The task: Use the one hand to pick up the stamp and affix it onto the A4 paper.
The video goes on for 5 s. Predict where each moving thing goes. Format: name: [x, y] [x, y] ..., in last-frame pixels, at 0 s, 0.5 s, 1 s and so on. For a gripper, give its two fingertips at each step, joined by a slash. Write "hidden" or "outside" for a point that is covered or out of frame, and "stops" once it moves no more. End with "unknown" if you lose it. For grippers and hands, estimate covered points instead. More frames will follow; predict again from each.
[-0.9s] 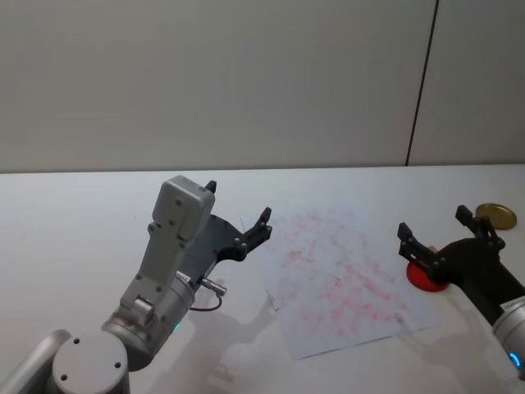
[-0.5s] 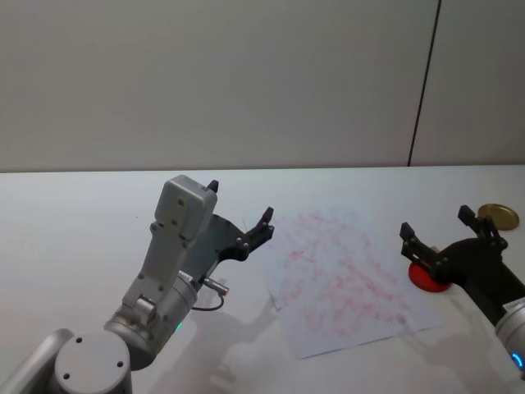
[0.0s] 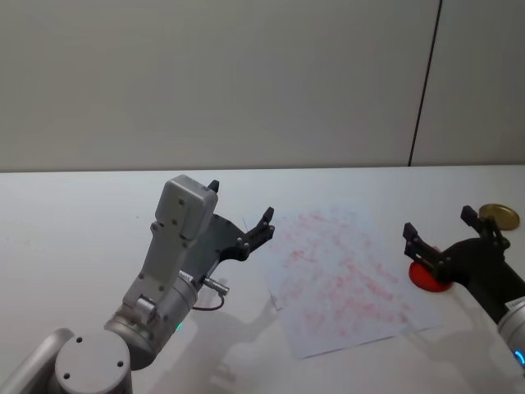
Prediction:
wooden block stamp: [438, 263] [438, 263] [438, 263] [438, 263] [438, 262] [432, 257] [411, 250] [391, 269] [371, 288] [366, 294] [369, 285]
robot's right gripper: [400, 239]/[452, 222] [411, 250]/[459, 234] [410, 267]/[456, 251] [410, 275]/[451, 262] [420, 275]/[442, 268] [426, 265]/[436, 261] [399, 259]/[409, 255] [373, 278]/[382, 273] [361, 298]/[370, 293] [359, 308]/[368, 302] [359, 306]/[368, 301]

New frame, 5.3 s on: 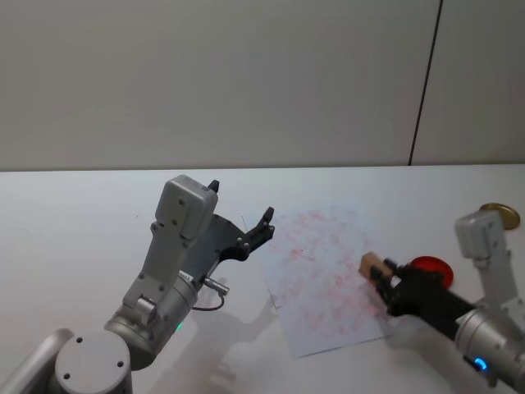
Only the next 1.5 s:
wooden block stamp: [375, 268] [393, 265] [411, 261] [429, 258]
robot's right gripper: [371, 277]/[380, 272] [406, 251]/[416, 247] [422, 260]/[432, 256] [422, 270]/[433, 265]

